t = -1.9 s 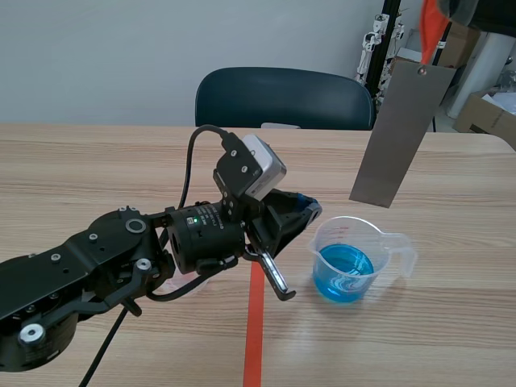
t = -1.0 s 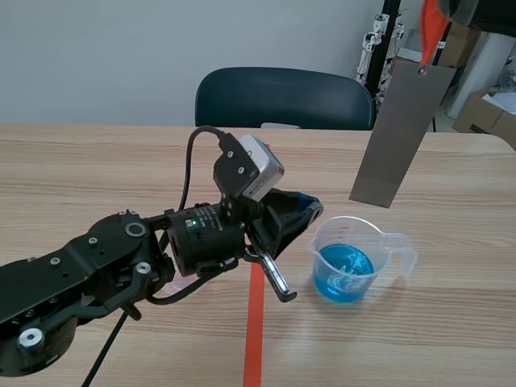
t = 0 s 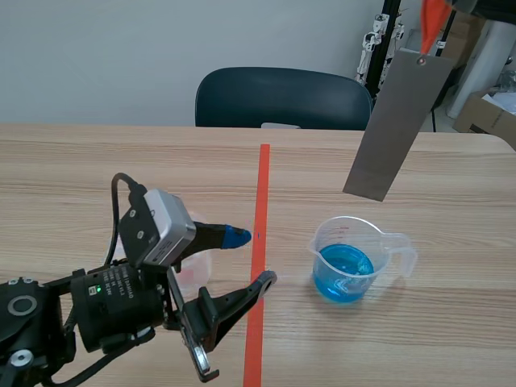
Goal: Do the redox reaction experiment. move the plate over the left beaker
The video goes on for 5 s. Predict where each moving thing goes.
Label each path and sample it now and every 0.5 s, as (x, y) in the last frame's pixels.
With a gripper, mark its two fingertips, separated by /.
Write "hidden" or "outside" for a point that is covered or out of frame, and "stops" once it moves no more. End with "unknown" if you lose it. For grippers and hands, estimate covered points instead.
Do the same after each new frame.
metal plate with orange loop: (394, 124) (389, 114) (384, 103) (363, 106) (354, 116) (323, 118) (289, 123) (245, 130) (197, 153) (178, 157) (162, 164)
robot's left gripper: (245, 242)/(266, 273) (167, 275)/(205, 341) (92, 339)/outside (10, 345)/outside outside outside outside outside outside stops
robot's right gripper: outside outside outside outside outside outside outside (246, 6)/(247, 5) (180, 35)/(181, 34) (154, 46)/(155, 46) (125, 61)/(126, 60)

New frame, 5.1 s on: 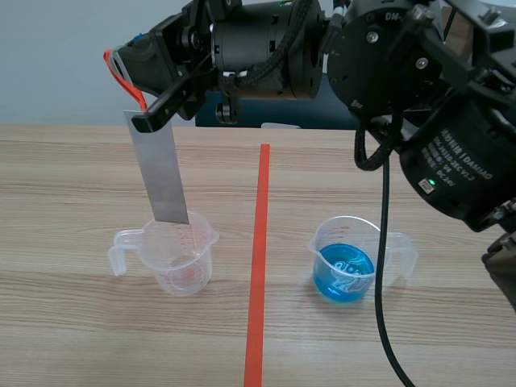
metal plate with orange loop: (159, 165) (148, 147) (145, 135) (142, 130) (139, 125) stops
robot's right gripper: (125, 61)/(126, 60) (111, 29)/(113, 29) outside outside stops

